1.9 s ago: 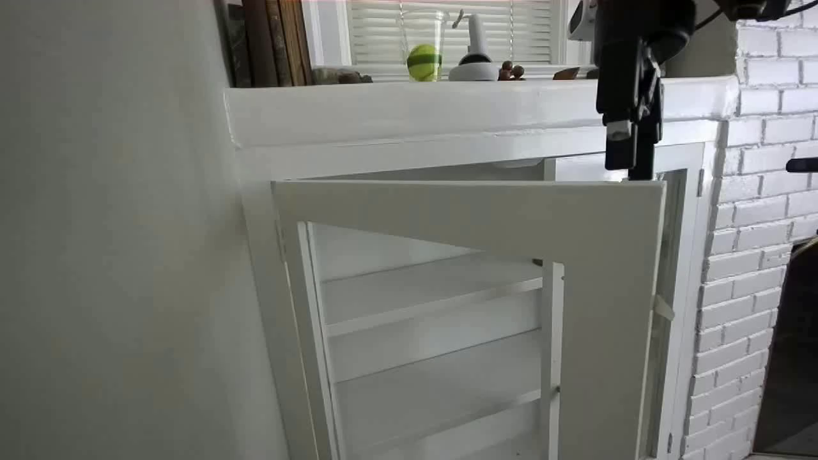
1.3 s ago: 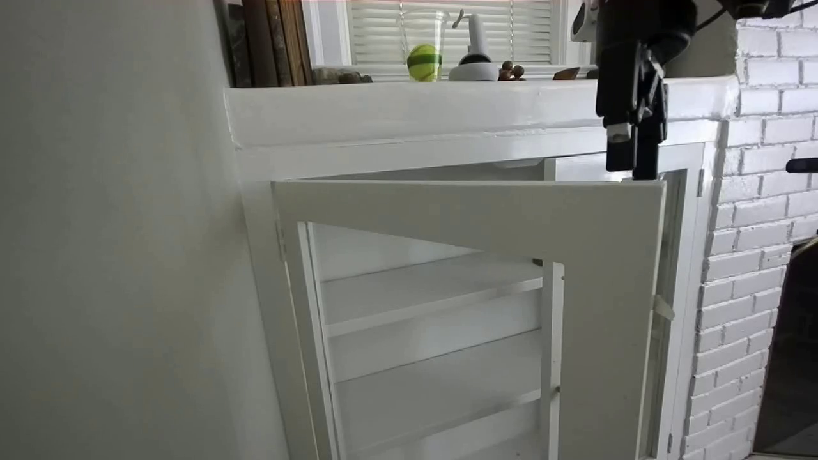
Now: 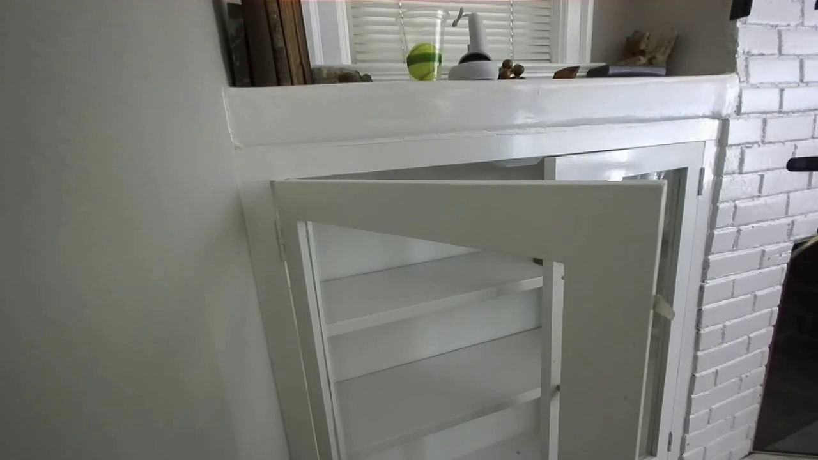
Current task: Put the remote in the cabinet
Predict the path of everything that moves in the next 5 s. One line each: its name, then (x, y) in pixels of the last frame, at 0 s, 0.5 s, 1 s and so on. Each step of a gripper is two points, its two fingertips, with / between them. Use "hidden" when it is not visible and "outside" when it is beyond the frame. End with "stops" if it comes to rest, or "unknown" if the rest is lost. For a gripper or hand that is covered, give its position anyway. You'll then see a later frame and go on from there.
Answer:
gripper: outside/(741, 22) outside outside outside outside/(667, 1) (690, 14)/(637, 17) (669, 34)/(622, 39) (656, 39)/(612, 46) (648, 57)/(607, 63) (646, 62)/(605, 68) (644, 66)/(604, 72)

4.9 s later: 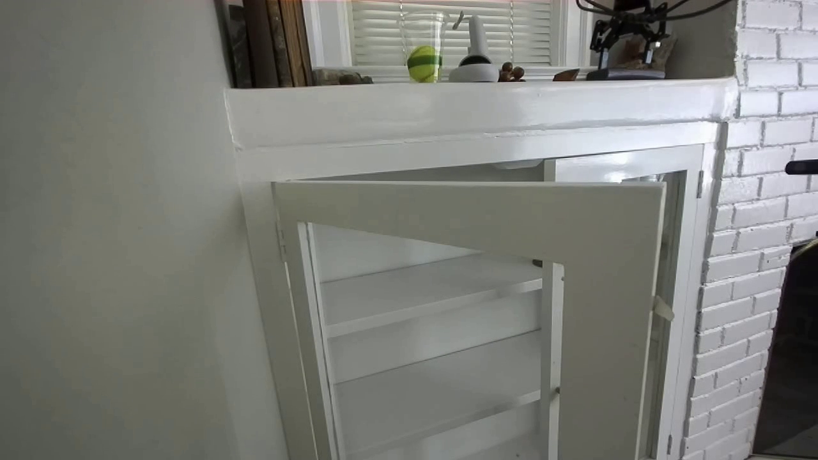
dark gray remote: (626, 74) (626, 74) (626, 74) (614, 60) (593, 36) (571, 12) (579, 6) (587, 4) (568, 20) (544, 41) (518, 83)
gripper: (644, 65)/(604, 71) (642, 72)/(602, 78) (632, 80)/(608, 84) (626, 77)/(603, 80) (618, 40)/(594, 44) (582, 15)/(555, 20) (580, 5)/(547, 10) outside/(570, 3) (609, 1)/(570, 8) (560, 51)/(522, 56) (539, 87)/(500, 92)

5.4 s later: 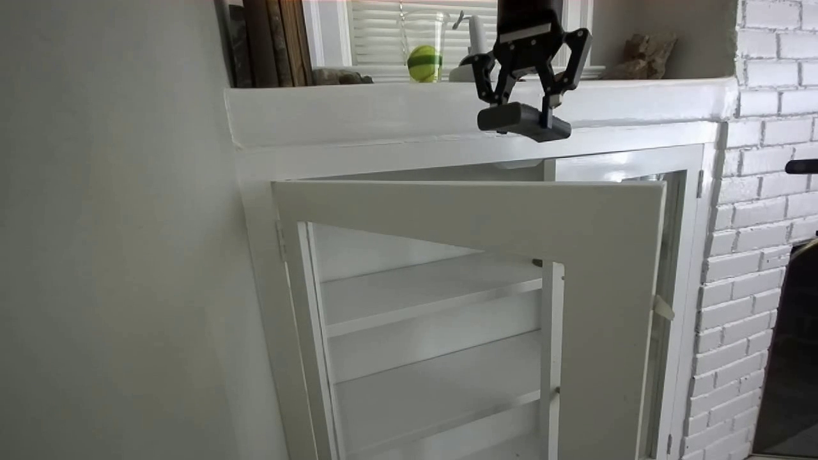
dark gray remote: (524, 121) (523, 158) (525, 170) hidden hidden (472, 248) (471, 249) (471, 251) (469, 252) (452, 254) (439, 260)
gripper: (545, 130)/(505, 134) (542, 171)/(507, 170) (544, 180)/(508, 179) (543, 208)/(510, 207) (527, 232)/(497, 227) (502, 250)/(474, 242) (488, 255)/(461, 244) (488, 256)/(461, 245) (485, 257)/(460, 246) (465, 261)/(442, 248) (451, 269)/(430, 256)

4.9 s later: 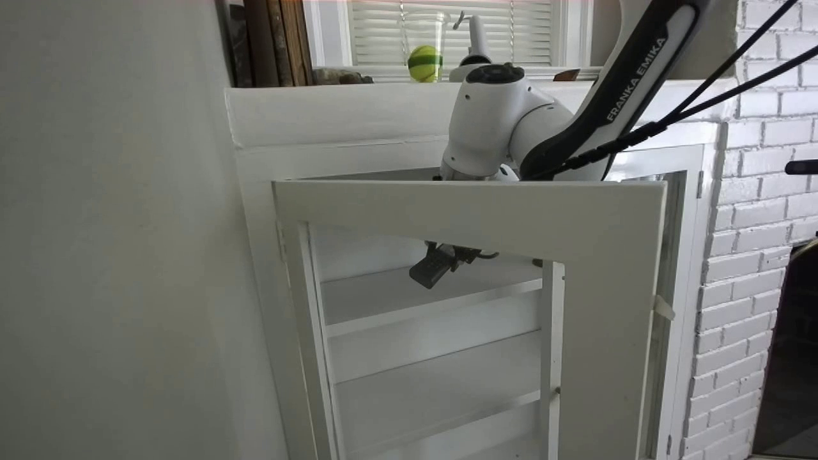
dark gray remote: (440, 259) (432, 264) (428, 268) (431, 271) (426, 256) (425, 265) (427, 274) (430, 279) (432, 284) (435, 280) (435, 275)
gripper: (453, 268)/(432, 255) (443, 273)/(423, 260) (441, 277)/(422, 263) (444, 281)/(426, 266) (438, 262)/(421, 247) (436, 276)/(418, 261) (439, 285)/(422, 270) (440, 283)/(422, 268) (444, 293)/(426, 278) (446, 291)/(429, 276) (446, 283)/(429, 269)

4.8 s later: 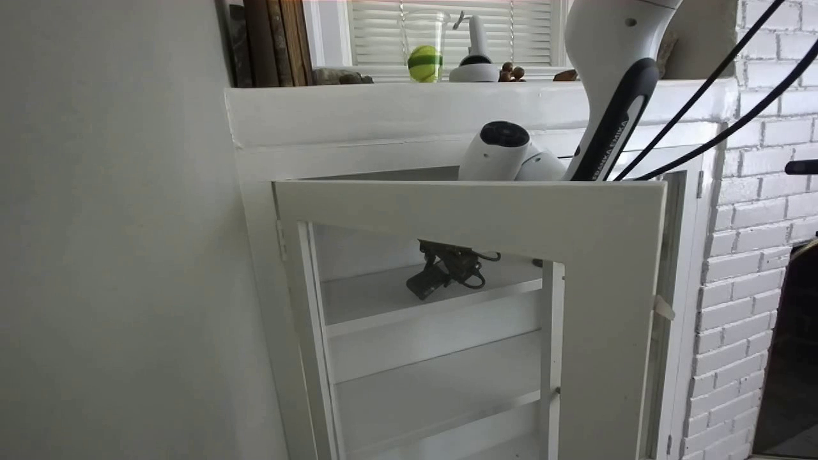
white glass-paned cabinet door: (470, 342) (470, 342) (470, 342) (470, 342) (470, 342) (470, 342) (470, 342) (470, 342) (470, 342) (465, 346) (454, 353)
gripper: (446, 284)/(429, 270) (446, 285)/(430, 270) (445, 287)/(430, 272) (440, 282)/(427, 266) (439, 288)/(425, 272) (439, 294)/(425, 277) (444, 297)/(420, 268) (442, 308)/(415, 279) (450, 286)/(420, 257) (464, 296)/(421, 264) (510, 331)/(455, 299)

